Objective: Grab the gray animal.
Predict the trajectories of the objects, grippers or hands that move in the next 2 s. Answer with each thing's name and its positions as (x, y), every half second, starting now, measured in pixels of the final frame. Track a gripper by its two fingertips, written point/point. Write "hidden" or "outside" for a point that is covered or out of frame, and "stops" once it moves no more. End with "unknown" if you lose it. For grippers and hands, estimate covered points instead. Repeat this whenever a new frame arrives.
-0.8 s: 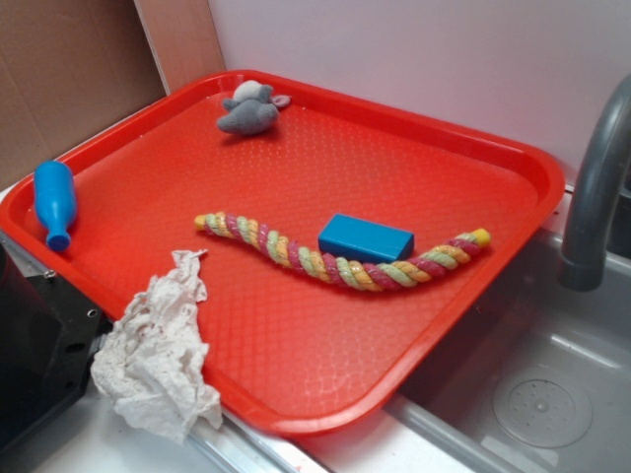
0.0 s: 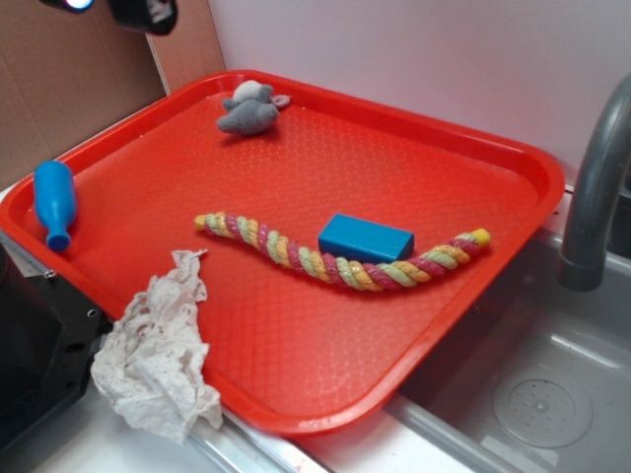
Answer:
gray plush animal: (251, 109) (251, 109) (255, 109) (265, 109) (274, 109)
black robot gripper: (81, 10)/(124, 25) (166, 47)/(215, 51) (223, 77)/(273, 77) (239, 98)/(280, 100) (254, 119)/(288, 124)

